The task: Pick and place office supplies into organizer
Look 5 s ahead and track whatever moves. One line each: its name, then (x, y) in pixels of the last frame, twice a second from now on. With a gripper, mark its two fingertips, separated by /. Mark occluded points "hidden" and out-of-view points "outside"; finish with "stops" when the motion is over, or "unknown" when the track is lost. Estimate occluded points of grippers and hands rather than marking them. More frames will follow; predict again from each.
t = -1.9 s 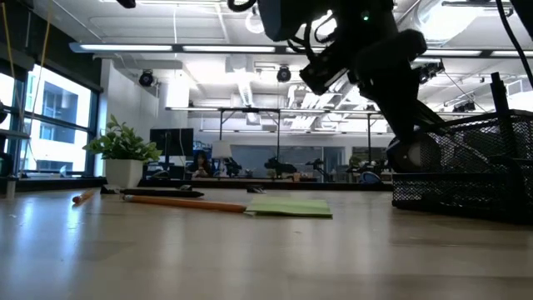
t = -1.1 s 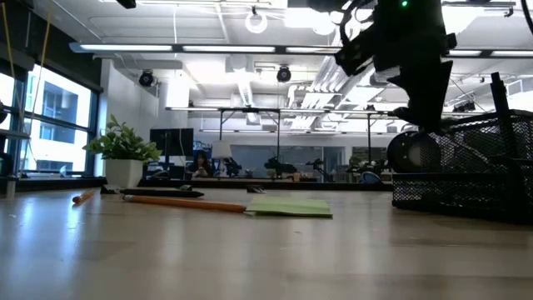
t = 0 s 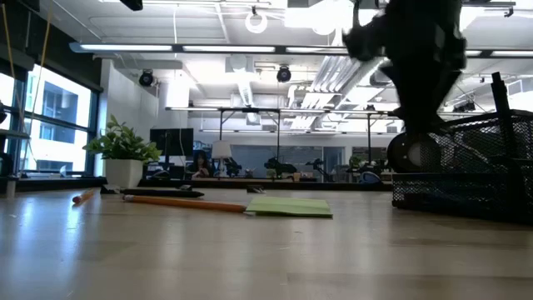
black pen: (162, 193) (162, 193) (162, 193) (162, 193) (162, 193) (163, 193) (169, 185) (194, 136) (207, 110) (215, 91) (221, 80)
robot's left gripper: outside (201, 29)/(200, 28) (189, 107)/(189, 106) (156, 158)/(152, 158) (147, 187)/(143, 190) (145, 197)/(143, 198) (149, 191)/(148, 191) (181, 138)/(179, 139) (200, 92)/(198, 93) (199, 90)/(198, 91) (202, 88)/(201, 89)
robot's right gripper: (410, 135)/(420, 132) (337, 51)/(347, 57) (319, 33)/(325, 34) (284, 35)/(285, 37) (282, 39)/(282, 40) (282, 41)/(282, 42) (295, 51)/(294, 54) (332, 42)/(334, 41) (315, 32)/(317, 42) (265, 55)/(267, 75) (240, 59)/(244, 87)

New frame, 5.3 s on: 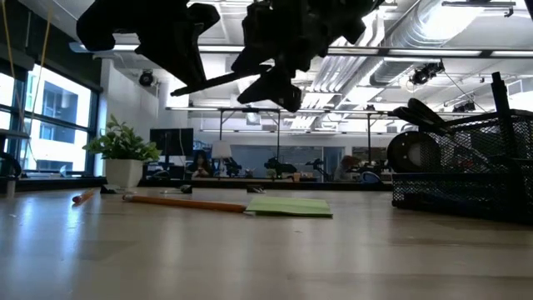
black pen: (222, 80) (225, 78) (242, 93) (264, 95) (328, 38) (391, 39) (424, 67) (444, 93) (477, 133) (490, 148) (490, 148)
robot's left gripper: (201, 89)/(200, 89) (207, 87)/(205, 88) (215, 81)/(214, 82) (216, 57)/(208, 62) (213, 7)/(208, 1) outside outside outside outside outside (162, 79)/(161, 76)
robot's right gripper: (234, 71)/(240, 100) (230, 70)/(234, 92) (235, 88)/(236, 91) (264, 111)/(265, 112) (326, 37)/(327, 38) (391, 32)/(393, 32) (419, 76)/(421, 77) (426, 94)/(429, 96) (426, 98)/(436, 104) (405, 25)/(414, 35) (327, 28)/(333, 37)

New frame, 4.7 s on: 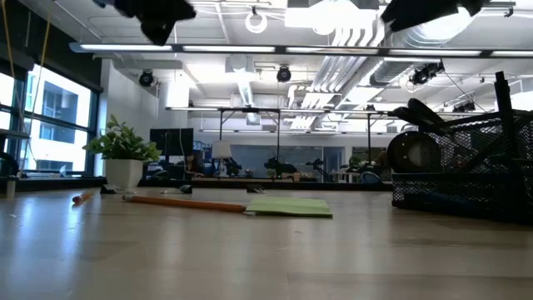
orange pencil: (188, 203) (188, 203) (188, 203) (186, 203) (184, 203) (182, 203) (208, 165) (186, 203) (188, 203) (188, 203) (198, 202)
robot's left gripper: (194, 15)/(192, 12) (164, 76)/(163, 74) (157, 79)/(156, 78) (182, 10)/(182, 10) outside outside (159, 7)/(159, 7) (157, 3)/(157, 2) outside stops
robot's right gripper: (381, 21)/(390, 29) (286, 32)/(291, 44) (211, 117)/(219, 123) (175, 180)/(187, 178) (173, 206)/(183, 204) (183, 209)/(186, 209) (214, 127)/(214, 127) (198, 115)/(199, 116) (124, 159)/(130, 160) (114, 189)/(118, 189) (124, 199)/(128, 198)

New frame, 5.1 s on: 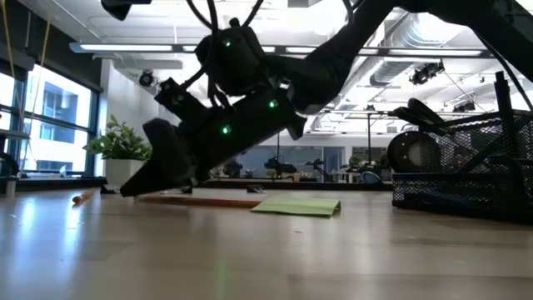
orange pencil: (200, 202) (200, 202) (211, 201) (214, 201) (211, 198) (217, 157) (234, 90) (307, 56) (427, 76) (439, 86) (444, 119)
robot's right gripper: (122, 192)/(127, 192) (134, 182)/(139, 182) (173, 205)/(181, 205) (183, 217)/(187, 216) (180, 197)/(181, 197) (174, 140)/(175, 140) (177, 73)/(179, 74) (269, 36)/(271, 37) (379, 73)/(380, 75) (383, 79)/(385, 81) (383, 83)/(388, 86)

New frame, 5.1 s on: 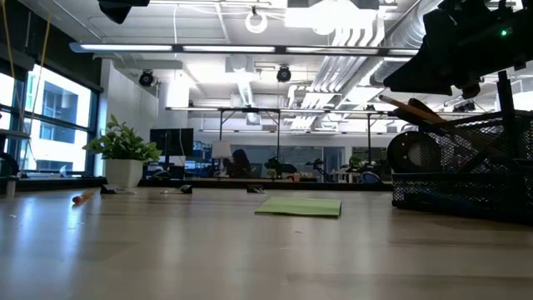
robot's right gripper: (383, 82)/(389, 86) (376, 89)/(381, 94) (361, 75)/(364, 78) (372, 93)/(374, 94) (372, 95)/(375, 95) (378, 100)/(381, 100) (378, 101)/(381, 101) (380, 100)/(380, 100) (384, 73)/(384, 73) (401, 72)/(403, 73) (373, 46)/(379, 48)

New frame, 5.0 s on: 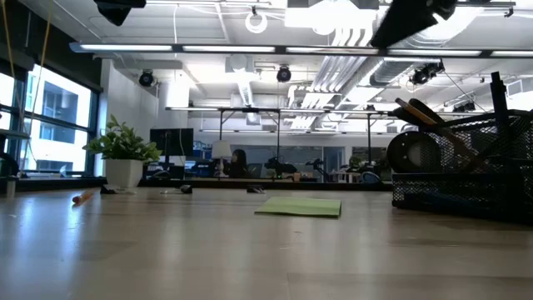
black binder clip: (180, 190) (180, 190) (180, 190) (180, 190) (180, 190) (180, 190) (174, 189) (169, 190) (167, 190) stops
robot's left gripper: (144, 3)/(144, 3) (143, 25)/(143, 25) (162, 63)/(162, 63) (198, 109)/(198, 109) (199, 143)/(203, 143) (192, 176)/(198, 175) (177, 187)/(184, 189) (172, 189)/(177, 191) (175, 190)/(178, 192) (186, 188)/(185, 188) (182, 188)/(178, 189)
robot's right gripper: (373, 46)/(379, 48) (307, 60)/(314, 65) (266, 49)/(272, 54) (273, 84)/(279, 88) (268, 65)/(274, 71) (274, 41)/(279, 47) (278, 53)/(284, 58) (281, 59)/(286, 63) stops

